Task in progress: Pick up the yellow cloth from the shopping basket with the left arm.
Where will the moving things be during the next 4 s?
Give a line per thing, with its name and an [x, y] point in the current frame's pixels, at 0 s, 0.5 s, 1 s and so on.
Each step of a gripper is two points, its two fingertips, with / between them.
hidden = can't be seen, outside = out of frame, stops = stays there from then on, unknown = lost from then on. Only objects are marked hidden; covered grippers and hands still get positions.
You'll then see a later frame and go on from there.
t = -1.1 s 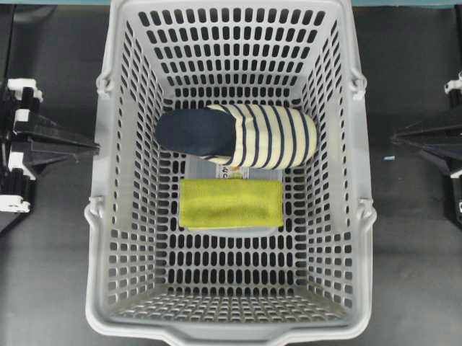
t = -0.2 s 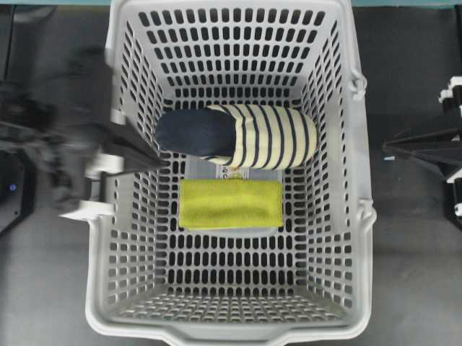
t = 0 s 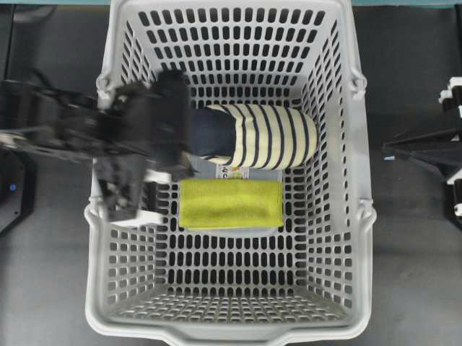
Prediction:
yellow cloth: [230, 204] [230, 204] [230, 204] [227, 201] [245, 158] [248, 149] [234, 156] [219, 163] [207, 169]
left gripper: [195, 169]/[195, 175] [215, 157]/[212, 207] [221, 176]/[219, 225] [219, 194]/[218, 205] [227, 152]/[227, 162] [233, 144]/[232, 154] [219, 151]/[218, 161] [205, 157]/[204, 167] [193, 162]/[192, 172]
right gripper: [383, 144]/[383, 149] [381, 125]/[388, 168] [383, 123]/[388, 167] [388, 123]/[394, 167] [389, 126]/[396, 169] stops

